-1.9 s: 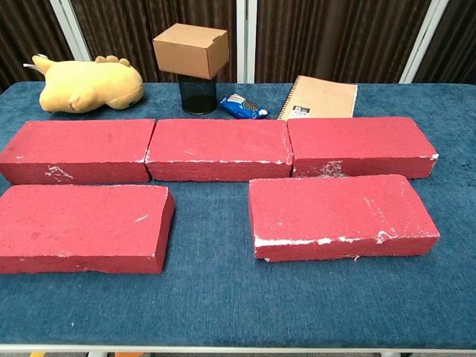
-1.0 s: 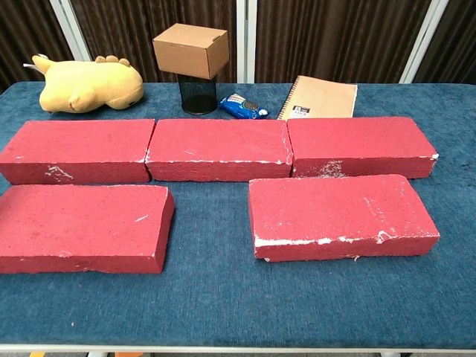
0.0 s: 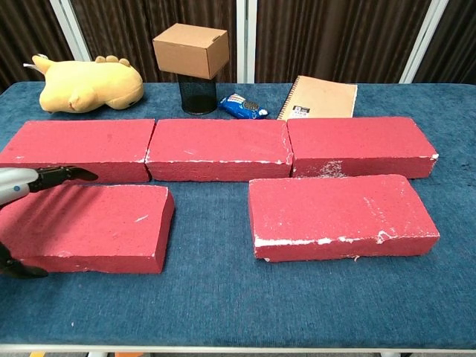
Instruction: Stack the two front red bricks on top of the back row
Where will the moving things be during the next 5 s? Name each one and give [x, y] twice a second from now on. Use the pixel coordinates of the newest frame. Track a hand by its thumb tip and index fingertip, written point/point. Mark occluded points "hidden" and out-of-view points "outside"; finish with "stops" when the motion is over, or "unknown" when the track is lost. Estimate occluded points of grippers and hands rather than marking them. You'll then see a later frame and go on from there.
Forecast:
red foam brick: [77, 228] [77, 228] [77, 228] [78, 228] [83, 218] [95, 156] [117, 121] [137, 123] [139, 126] stops
left robot hand: [47, 274]/[97, 178] [51, 271]/[102, 181] [54, 268]/[103, 181] [57, 268]/[104, 181] [62, 257]/[106, 168] [78, 192]/[117, 108] [103, 150]/[136, 78] [126, 147]/[154, 86] [130, 149]/[156, 91] [131, 152]/[157, 94] [132, 155]/[159, 97]

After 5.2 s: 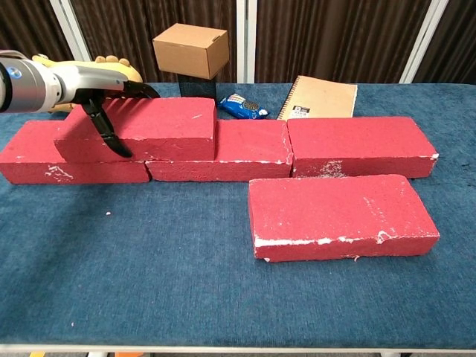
red foam brick with white chipped edge: [339, 217] [339, 217] [339, 217] [339, 217] [339, 217] [339, 217] [339, 217] [338, 218] [338, 215] [342, 168] [342, 114]
left robot hand: [132, 155]/[160, 97] [133, 150]/[161, 91] [104, 136]/[135, 66] [10, 114]/[46, 19] outside outside outside outside outside outside outside
right robot hand: outside outside outside outside [463, 217]/[405, 130] [406, 250]/[336, 165] [377, 250]/[320, 171] [366, 252]/[312, 172] [365, 248]/[312, 165] [369, 201]/[318, 115] [368, 145]/[320, 63]

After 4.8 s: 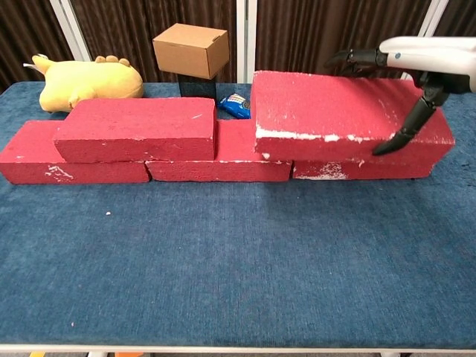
red foam brick with white chipped edge: [346, 119] [334, 107] [314, 117] [301, 122] [294, 126] [291, 128] [288, 125] [286, 127] stops
right robot hand: [373, 152]/[325, 65] [356, 132]/[311, 60] [335, 139]/[293, 72] [320, 144]/[282, 76] [312, 147]/[273, 85] [310, 149]/[271, 88] [307, 146]/[268, 86] [304, 147]/[266, 88] [303, 149]/[266, 90] [304, 151]/[264, 93] [305, 141]/[270, 76]

